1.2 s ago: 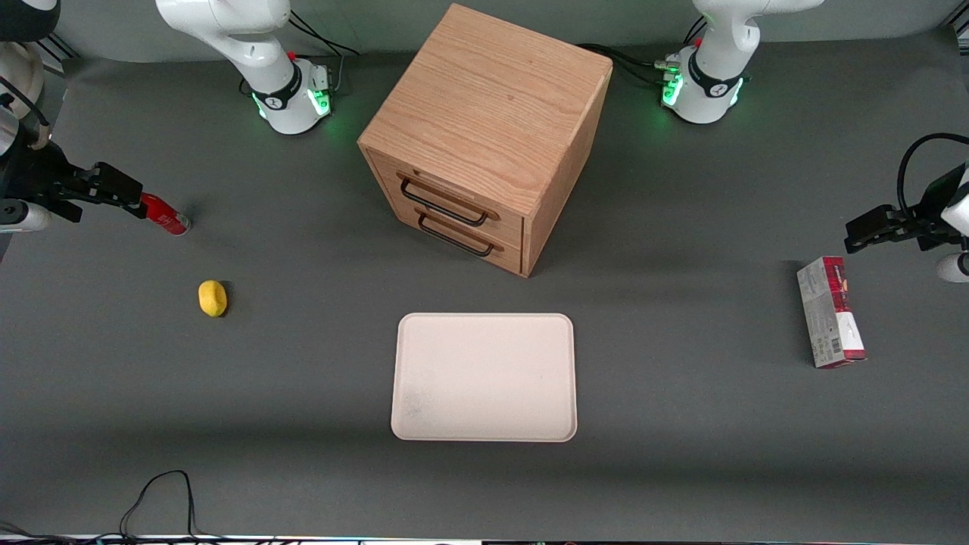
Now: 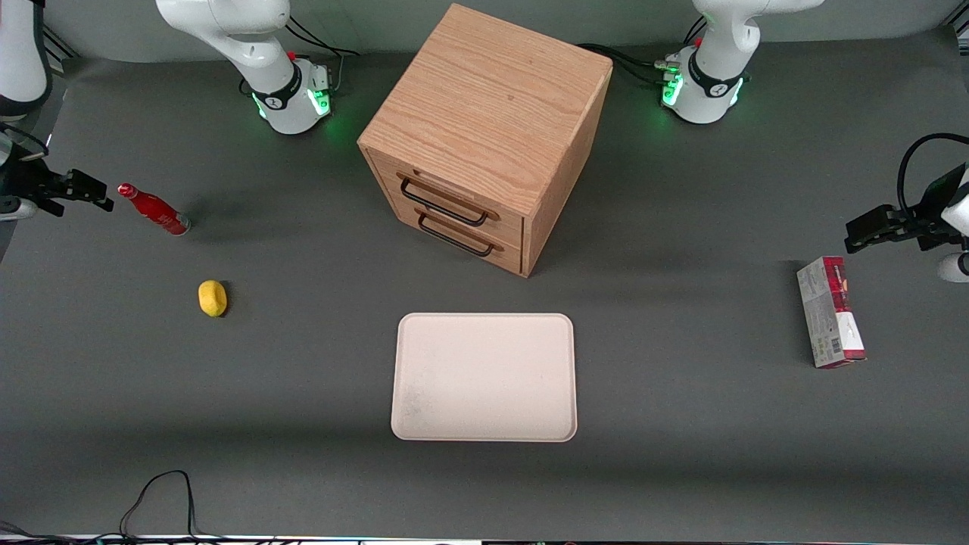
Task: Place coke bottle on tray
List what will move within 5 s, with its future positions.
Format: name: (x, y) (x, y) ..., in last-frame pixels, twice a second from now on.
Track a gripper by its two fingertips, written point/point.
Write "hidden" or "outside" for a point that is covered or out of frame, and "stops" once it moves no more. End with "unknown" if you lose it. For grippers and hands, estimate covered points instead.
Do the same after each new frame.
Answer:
red coke bottle: (156, 210) (156, 210) (156, 210) (148, 216) (140, 224) (131, 235) (125, 250) (151, 255) (236, 269) (346, 314) (403, 384)
gripper: (65, 213)/(111, 208) (106, 209)/(144, 201) (110, 201)/(149, 194) (125, 202)/(145, 198) (127, 199)/(142, 197) (92, 224)/(109, 222) (95, 243)/(115, 243) (89, 221)/(112, 222) (178, 226)/(203, 225) (321, 299)/(344, 299) (389, 371)/(409, 372)

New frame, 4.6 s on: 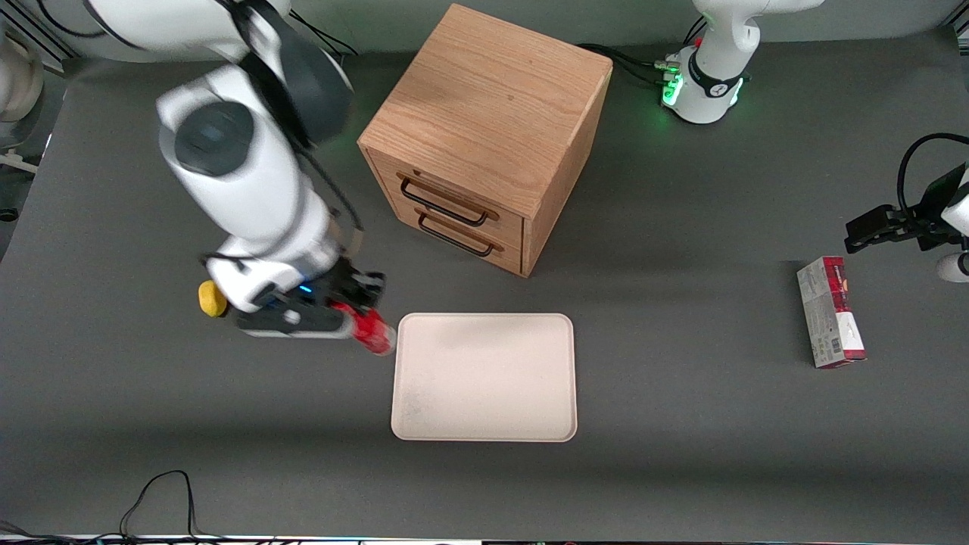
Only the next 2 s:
red coke bottle: (366, 327) (409, 394) (415, 409) stops
gripper: (342, 311)/(365, 311) (389, 380)/(408, 380) (398, 396)/(417, 396) (376, 404)/(423, 402) (273, 382)/(327, 380)

